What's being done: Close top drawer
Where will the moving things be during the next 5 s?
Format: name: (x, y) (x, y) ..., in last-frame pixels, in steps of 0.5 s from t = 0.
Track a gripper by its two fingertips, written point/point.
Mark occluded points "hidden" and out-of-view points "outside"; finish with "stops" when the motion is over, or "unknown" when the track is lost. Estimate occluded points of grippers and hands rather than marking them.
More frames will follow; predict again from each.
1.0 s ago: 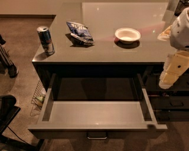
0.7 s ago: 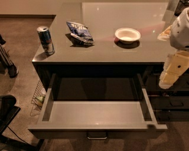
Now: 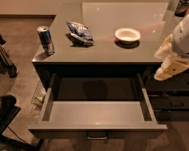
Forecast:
gray drawer with metal handle: (97, 106) (97, 106) (97, 106) (97, 106) (97, 106) (97, 106) (97, 106) (97, 106) (97, 106) (97, 99) (96, 91)
white robot gripper with yellow fingers: (155, 56)/(156, 78) (158, 70)/(158, 75) (157, 70)/(157, 74) (155, 91)/(155, 95) (155, 124)/(155, 128) (153, 147)/(153, 150) outside outside (130, 147)/(130, 150) (125, 133)/(125, 135) (124, 120)/(124, 122)

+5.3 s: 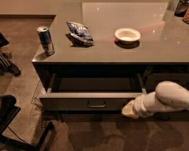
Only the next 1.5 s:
gray drawer with metal handle: (96, 86) (96, 81) (96, 76) (96, 73)
white robot gripper with yellow fingers: (123, 111)/(123, 114) (122, 103)/(123, 106) (122, 96)/(123, 98) (122, 91)/(123, 93)

